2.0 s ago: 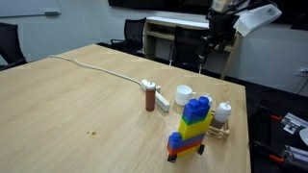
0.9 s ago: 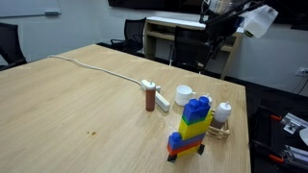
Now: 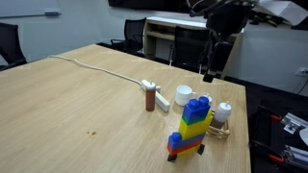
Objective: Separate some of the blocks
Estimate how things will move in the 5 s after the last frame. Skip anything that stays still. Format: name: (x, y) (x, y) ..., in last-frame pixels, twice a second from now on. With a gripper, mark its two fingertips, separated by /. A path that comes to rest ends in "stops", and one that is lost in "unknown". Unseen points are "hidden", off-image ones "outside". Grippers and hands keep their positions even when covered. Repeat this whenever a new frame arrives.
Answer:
gripper: (204, 65)/(206, 80) (204, 70)/(208, 86) (195, 84)/(203, 104) (191, 93)/(203, 113) (190, 98)/(203, 118) (186, 99)/(199, 119) (186, 105)/(193, 117) (187, 108)/(193, 117) (187, 108)/(193, 118) (187, 109)/(192, 117) (187, 106)/(192, 114)

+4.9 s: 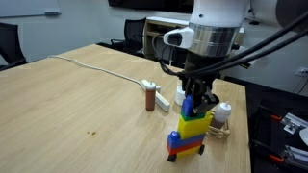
blue and green block stack: (194, 107) (194, 100) (192, 95) (194, 108) (195, 134) (193, 143) (198, 153) (205, 163) (221, 171) hidden hidden
gripper: (187, 106)/(192, 115) (187, 101)/(192, 109) (184, 89)/(189, 98) (185, 107)/(194, 118) (185, 134)/(194, 145) (185, 138)/(192, 149) (185, 138)/(192, 149) (195, 156)/(205, 170) outside outside outside

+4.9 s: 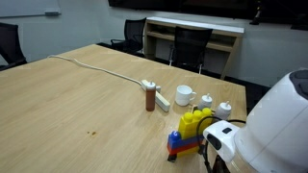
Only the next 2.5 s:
gripper: outside outside outside outside (199, 162)/outside (199, 159)/outside

